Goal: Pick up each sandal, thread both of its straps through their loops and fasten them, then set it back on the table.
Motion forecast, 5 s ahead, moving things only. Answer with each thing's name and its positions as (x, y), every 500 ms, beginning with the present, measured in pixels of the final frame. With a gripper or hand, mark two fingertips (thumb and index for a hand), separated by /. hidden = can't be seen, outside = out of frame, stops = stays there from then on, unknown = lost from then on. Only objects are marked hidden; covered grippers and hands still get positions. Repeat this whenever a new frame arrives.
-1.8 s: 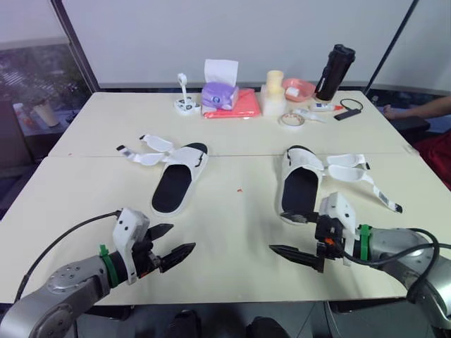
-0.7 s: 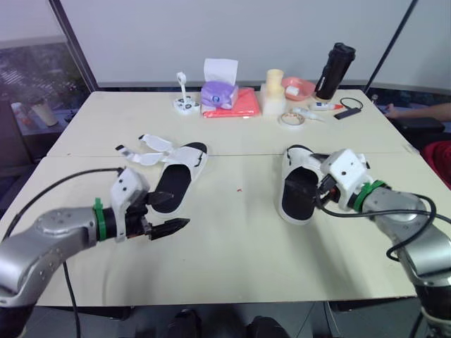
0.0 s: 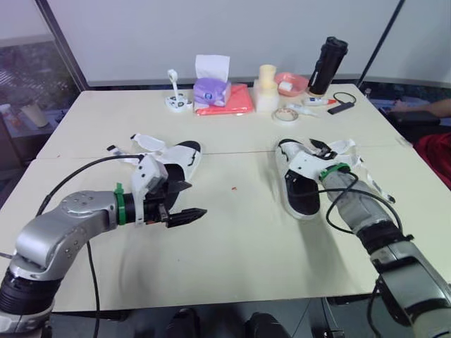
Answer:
white and black sandal: (302, 177) (299, 172) (274, 190) (268, 203) (270, 202) (268, 202) (272, 203) (274, 203) (274, 203) (277, 206) (279, 210)
left gripper: (192, 185)/(208, 211) (187, 189)/(204, 214) (190, 194)/(205, 218) (192, 198)/(209, 222) (200, 186)/(211, 211) (233, 208)/(231, 214) (237, 208)/(235, 214) (238, 209)/(237, 214) (237, 208)/(235, 213) (237, 205)/(236, 210) (241, 204)/(239, 209)
right gripper: (309, 139)/(290, 167) (290, 144)/(288, 158) (252, 175)/(259, 187) (247, 187)/(255, 195) (264, 173)/(274, 197) (300, 137)/(292, 165) (286, 138)/(281, 155) (272, 134)/(271, 142) (267, 147)/(269, 152) (269, 195)/(272, 198) (319, 152)/(300, 173)
hand on the left: (397, 102)/(390, 109) (408, 108)/(400, 110) (405, 80)/(400, 86) (444, 127)/(448, 134) (445, 130)/(450, 136) (425, 128)/(415, 137) outside outside (407, 89)/(397, 98) (373, 91)/(366, 97) (378, 100)/(373, 105)

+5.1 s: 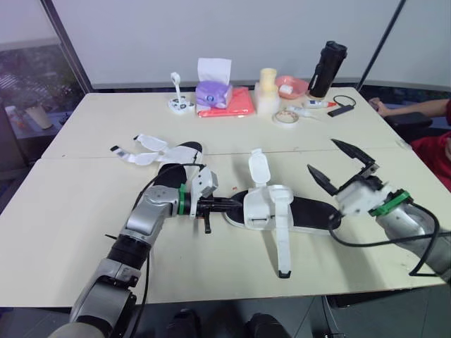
left gripper: (242, 204)/(240, 209) (253, 211)/(252, 215) (254, 220)/(253, 225) (254, 223)/(252, 227) (252, 216)/(251, 220) stops
right gripper: (331, 139)/(307, 165) (315, 197)/(308, 215) (307, 245)/(304, 265) (278, 254)/(276, 256) (277, 208)/(276, 210) (274, 197)/(273, 199) (271, 189)/(271, 191) (275, 190)/(274, 193) (279, 189)/(278, 191) (279, 192)/(279, 194) (280, 204)/(279, 206)
hand on the left: (379, 102)/(375, 107) (437, 94)/(428, 98) outside outside outside outside outside outside outside outside outside

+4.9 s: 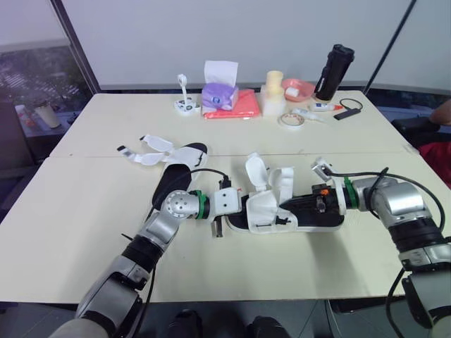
right gripper: (280, 204)/(279, 206) (280, 203)/(279, 205) (279, 208)/(278, 210) (281, 209)/(280, 214) (296, 193)/(293, 209) (293, 220)/(286, 234) (286, 242)/(283, 250) (282, 266)/(282, 270) (285, 275)/(285, 278) (271, 181)/(270, 184) (276, 167)/(278, 172)

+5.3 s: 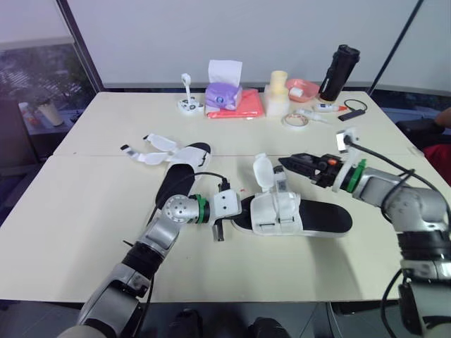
white and black sandal: (289, 213) (290, 213) (288, 206) (288, 206) (285, 204) (286, 204) (286, 204) (286, 205) (286, 208) stops
left gripper: (252, 213)/(251, 217) (254, 213)/(253, 218) (255, 213)/(254, 217) (256, 213)/(254, 217) (255, 213)/(253, 217) (254, 213)/(252, 217) (249, 204)/(247, 209) (245, 201)/(243, 206) (242, 203)/(241, 207) (242, 206)/(240, 211) (249, 215)/(247, 219)
right gripper: (278, 158)/(283, 164) (275, 167)/(276, 170) (286, 151)/(285, 154) (278, 160)/(277, 163) (275, 169)/(275, 171) (294, 163)/(295, 166) (294, 187)/(295, 190) (297, 191)/(296, 196) (306, 177)/(302, 186) (306, 164)/(298, 175) (268, 156)/(262, 162)

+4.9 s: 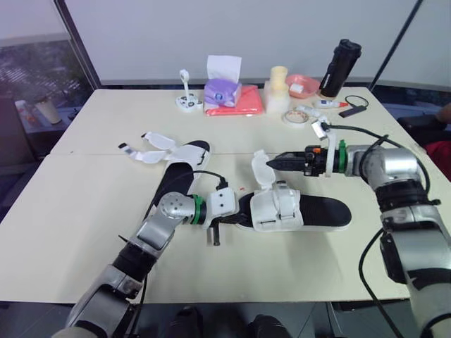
white and black sandal: (289, 208) (288, 208) (286, 207) (286, 206) (288, 206) (286, 202) (282, 200) (286, 201) stops
left gripper: (248, 215)/(247, 220) (251, 211)/(250, 216) (251, 207)/(250, 211) (252, 207)/(250, 211) (252, 208)/(251, 212) (250, 209)/(249, 213) stops
right gripper: (273, 157)/(266, 163) (248, 152)/(246, 155) (244, 149)/(243, 151) (246, 160)/(245, 164) (248, 177)/(247, 182) (286, 145)/(280, 165) (313, 131)/(297, 161) (285, 182)/(281, 202) (265, 197)/(259, 213) (259, 203)/(258, 205) (265, 192)/(264, 194)

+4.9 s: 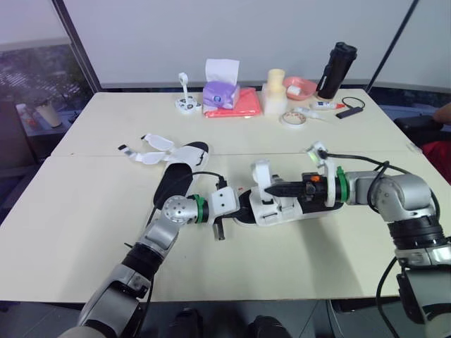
right gripper: (265, 189)/(264, 191) (266, 201)/(265, 203) (266, 200)/(265, 202) (265, 196)/(264, 198) (263, 194)/(262, 196) (266, 185)/(266, 187) (266, 194)/(265, 196) (261, 197)/(260, 199) (256, 193)/(256, 195) (255, 193)/(254, 195) (255, 198)/(254, 200)

